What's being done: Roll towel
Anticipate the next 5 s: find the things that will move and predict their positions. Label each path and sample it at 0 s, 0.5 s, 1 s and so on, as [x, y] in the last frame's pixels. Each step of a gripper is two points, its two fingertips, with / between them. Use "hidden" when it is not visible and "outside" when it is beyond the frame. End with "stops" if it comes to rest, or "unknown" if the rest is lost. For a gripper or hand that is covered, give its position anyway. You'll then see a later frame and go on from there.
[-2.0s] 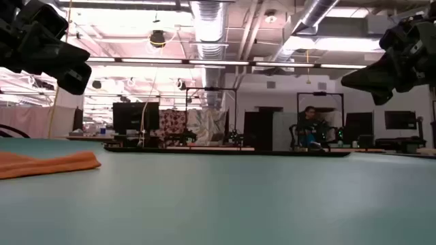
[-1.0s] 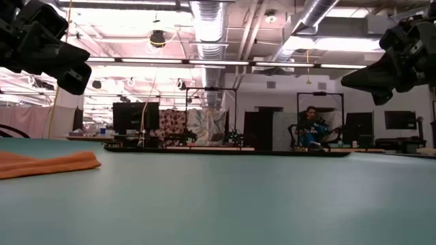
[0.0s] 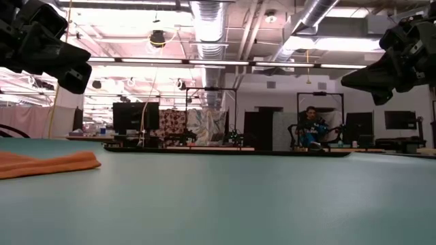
left gripper: [91, 54]/[91, 68] [95, 55]/[92, 65] [100, 53]/[93, 61] [105, 32]/[103, 36] [80, 16]/[79, 22] [35, 38]/[34, 46] outside outside outside outside outside
right gripper: [341, 80]/[341, 84] [339, 80]/[340, 84] [338, 79]/[339, 83] [339, 60]/[340, 65] [340, 54]/[339, 62] [343, 55]/[337, 66] [343, 58]/[337, 70] [343, 59]/[337, 71] [345, 71]/[338, 81] stops

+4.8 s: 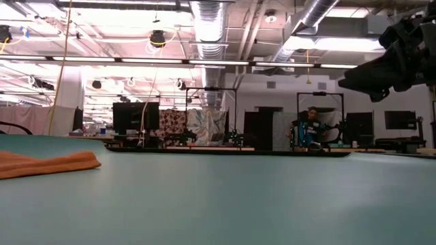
orange towel: [41, 165] [41, 165] [41, 165] [41, 165] [43, 165] [88, 134] [124, 117] [147, 113] [145, 120] [145, 136] [111, 137]
right gripper: [345, 73]/[339, 83] [345, 75]/[339, 84] [345, 75]/[339, 85] [345, 75]/[339, 85] [345, 48]/[337, 61] [331, 33]/[324, 45] [284, 36]/[281, 45] [216, 48]/[222, 55] [189, 99]/[199, 105] [189, 95]/[199, 105] [163, 68]/[170, 76]

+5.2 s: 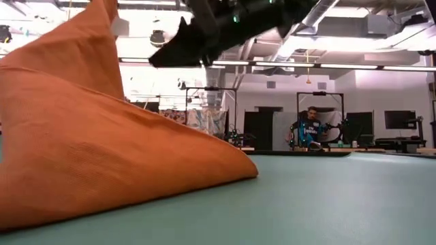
orange towel: [93, 136] [89, 134] [89, 134] [108, 123] [202, 72] [221, 94] [198, 140] [189, 145] stops
left gripper: outside outside outside outside [144, 16]/[147, 13] [138, 33]/[142, 30] [92, 117]/[96, 114] [71, 148]/[76, 146] [70, 152]/[75, 150] stops
right gripper: [149, 60]/[155, 66] [133, 82]/[138, 95] [121, 101]/[127, 110] [133, 108]/[138, 111] [230, 32]/[234, 32] [252, 56]/[257, 56] [267, 105]/[273, 109] [236, 99]/[245, 102] [233, 128]/[246, 130] [232, 130]/[242, 132] [231, 133]/[238, 134]

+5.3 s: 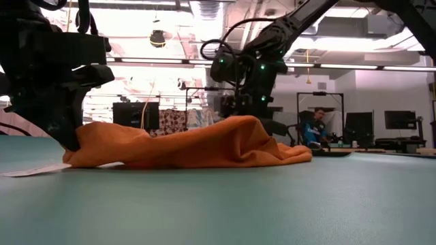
orange towel: [189, 145] [199, 141] [223, 114] [230, 94] [221, 91] [219, 86] [220, 101] [217, 125] [217, 124] [208, 101] [211, 105]
left gripper: [74, 151]/[79, 148] [88, 143]/[93, 140] [134, 76]/[138, 73] [158, 28]/[161, 25] [137, 28]/[140, 25] [75, 35]/[80, 32] [68, 47]/[73, 44] [88, 65]/[93, 63] [69, 58]/[75, 55] outside [53, 6]/[59, 3]
right gripper: [230, 134]/[236, 135] [224, 103]/[229, 104] [247, 57]/[251, 58] [266, 28]/[270, 29] [281, 26]/[285, 27] [328, 13]/[334, 14] [337, 17]/[344, 19] [313, 53]/[320, 56] [324, 71]/[330, 73] [345, 26]/[351, 29] [345, 24]/[351, 27]

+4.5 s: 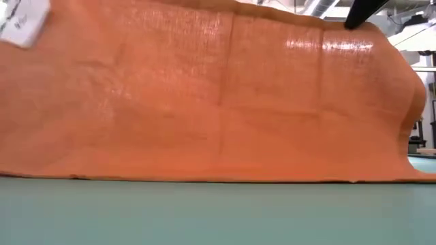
orange towel: [208, 101] [211, 105] [208, 120] [206, 127] [202, 133] [203, 140] [204, 149] [197, 160] [215, 169] stops
left gripper: outside [53, 6]/[59, 3] [65, 49]/[71, 46] [73, 62]/[78, 59] [80, 70]/[85, 67] [81, 86]/[86, 83] [82, 107]/[88, 103] [93, 103]/[99, 99] [87, 104]/[97, 99] [68, 123]/[81, 118] [62, 142]/[72, 137]
right gripper: [345, 26]/[351, 29] [345, 24]/[351, 27] [330, 73]/[337, 76] [322, 85]/[328, 87] [319, 100]/[324, 102] [319, 112]/[325, 115] [316, 111]/[322, 114] [315, 109]/[321, 112] [325, 114]/[333, 118] [344, 150]/[354, 156] [356, 171]/[365, 177]

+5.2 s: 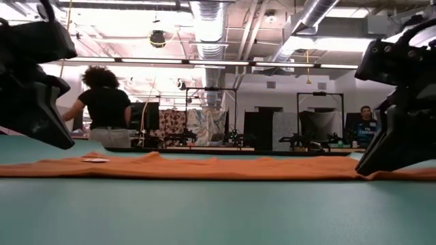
orange towel: [215, 168] [215, 167] [215, 167] [212, 166] [209, 166] [208, 165] [211, 165] [234, 168] [257, 173] [255, 175] [259, 175]
left gripper: [66, 149]/[74, 144] [95, 140]/[100, 136] [157, 104]/[162, 100] [157, 113]/[162, 109] [139, 133]/[144, 130] [113, 152]/[118, 149] [97, 162]/[104, 159] [117, 161]/[123, 159] [126, 148]/[132, 147] [127, 144]/[133, 142] [146, 163]/[153, 161]
right gripper: [356, 170]/[364, 176] [359, 150]/[367, 155] [309, 122]/[316, 127] [300, 118]/[306, 123] [305, 121]/[311, 125] [322, 128]/[330, 131] [350, 148]/[360, 150] [378, 166]/[389, 170] [367, 151]/[379, 156] [319, 138]/[326, 142] [341, 165]/[349, 170]

